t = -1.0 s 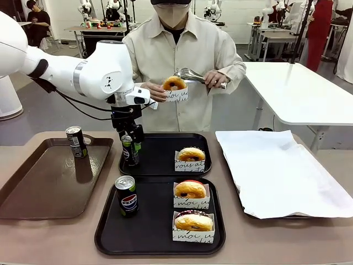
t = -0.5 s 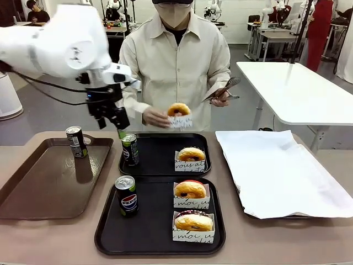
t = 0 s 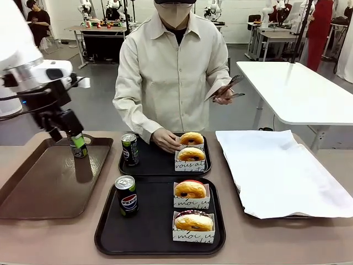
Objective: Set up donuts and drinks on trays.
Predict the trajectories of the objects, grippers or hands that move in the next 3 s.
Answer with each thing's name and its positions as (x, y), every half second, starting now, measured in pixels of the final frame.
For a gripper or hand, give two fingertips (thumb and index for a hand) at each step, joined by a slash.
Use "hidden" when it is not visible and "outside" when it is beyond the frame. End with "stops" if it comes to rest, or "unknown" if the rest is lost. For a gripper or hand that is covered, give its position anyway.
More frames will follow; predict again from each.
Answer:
metal tongs: (228, 89) (222, 90) (213, 90) (209, 91) (212, 92) (217, 94) (222, 96)
small paper sheet: (217, 90) (211, 93) (203, 94) (199, 95) (201, 96) (206, 97) (210, 98)
hand on the left: (179, 137)/(183, 145) (156, 121)/(155, 127) outside outside outside outside outside
hand on the right: (228, 90)/(217, 97) (221, 92)/(211, 99) (214, 93)/(203, 100) (210, 93)/(199, 101) (212, 94)/(202, 102) (216, 96)/(206, 103) (221, 98)/(211, 105)
robot's left gripper: (82, 146)/(62, 140) (72, 152)/(52, 147) (73, 150)/(53, 145) (44, 126)/(32, 136) (4, 115)/(5, 137) outside outside

